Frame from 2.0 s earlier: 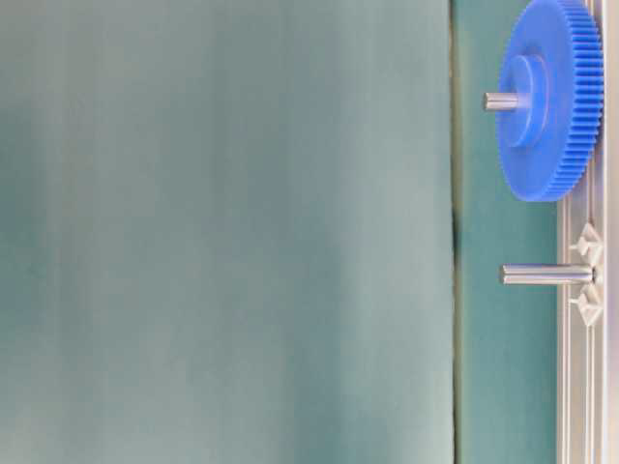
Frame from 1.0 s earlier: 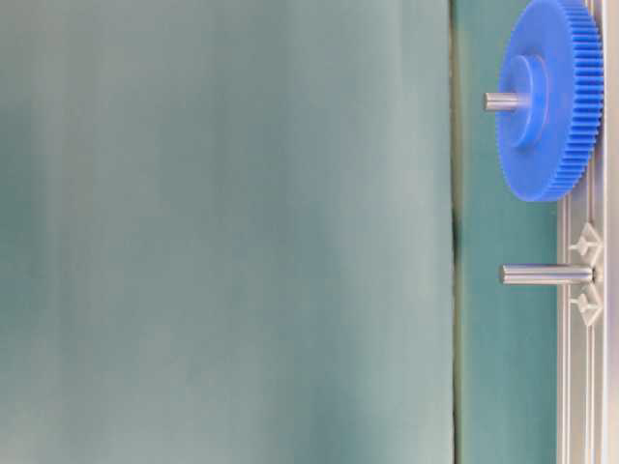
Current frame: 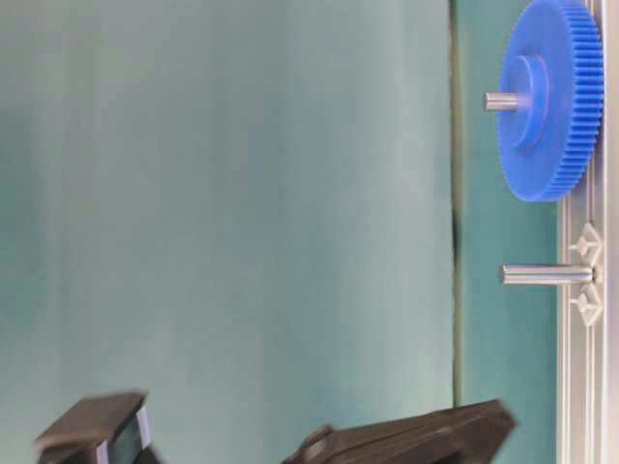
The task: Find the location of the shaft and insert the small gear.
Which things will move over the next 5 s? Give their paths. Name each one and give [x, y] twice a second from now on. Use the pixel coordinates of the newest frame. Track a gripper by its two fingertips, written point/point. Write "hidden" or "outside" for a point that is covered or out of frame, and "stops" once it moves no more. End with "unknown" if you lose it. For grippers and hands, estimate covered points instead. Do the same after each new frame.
black robot gripper: [514, 423]/[503, 409] [561, 400]/[556, 386] [609, 376]/[608, 364] outside outside outside outside outside outside outside outside

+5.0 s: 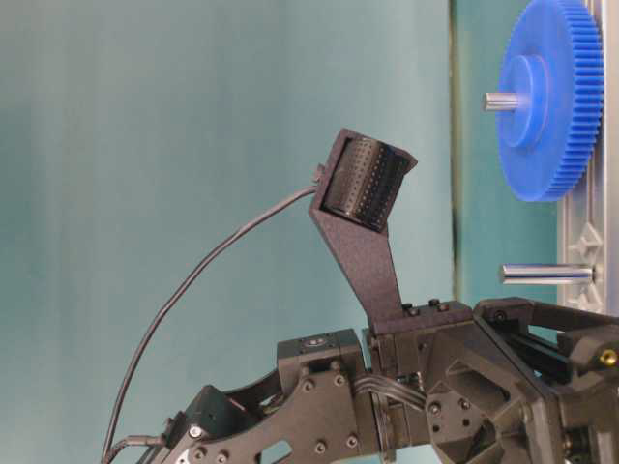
small blue gear: hidden hidden hidden hidden [610, 333] [514, 321] [424, 302] [393, 293] [378, 288] [393, 274] [427, 266]
black robot gripper: outside outside outside outside [617, 356]/[613, 336] [507, 335]/[500, 320] [413, 313]/[407, 299] [384, 303]/[379, 290] [370, 297]/[366, 284] [384, 283]/[380, 271] [420, 273]/[415, 262]

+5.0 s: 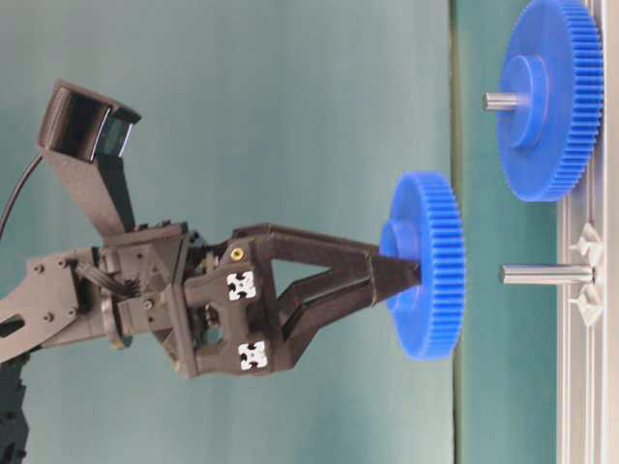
small blue gear: [427, 266] [466, 271] [498, 277] [503, 276] [499, 276] [498, 276] [498, 277] [498, 277] [506, 275] [525, 275] [544, 275]
black robot gripper: [420, 273]/[415, 262] [461, 278]/[455, 268] [496, 284]/[489, 274] [501, 283]/[494, 273] [498, 282]/[492, 273] [497, 282]/[490, 273] [497, 283]/[490, 273] [498, 286]/[491, 274] [493, 285]/[485, 272] [474, 281]/[469, 270] [455, 276]/[452, 268]

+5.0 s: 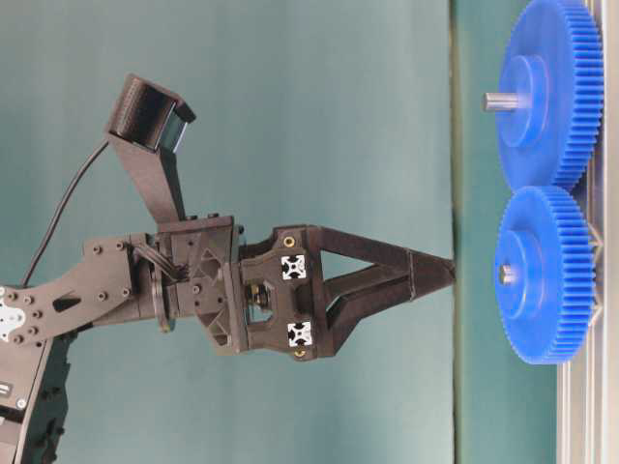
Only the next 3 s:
black robot gripper: [455, 276]/[452, 268] [418, 277]/[415, 269] [387, 280]/[384, 271] [376, 282]/[373, 273] [376, 282]/[373, 273] [376, 282]/[374, 273] [378, 292]/[376, 281]

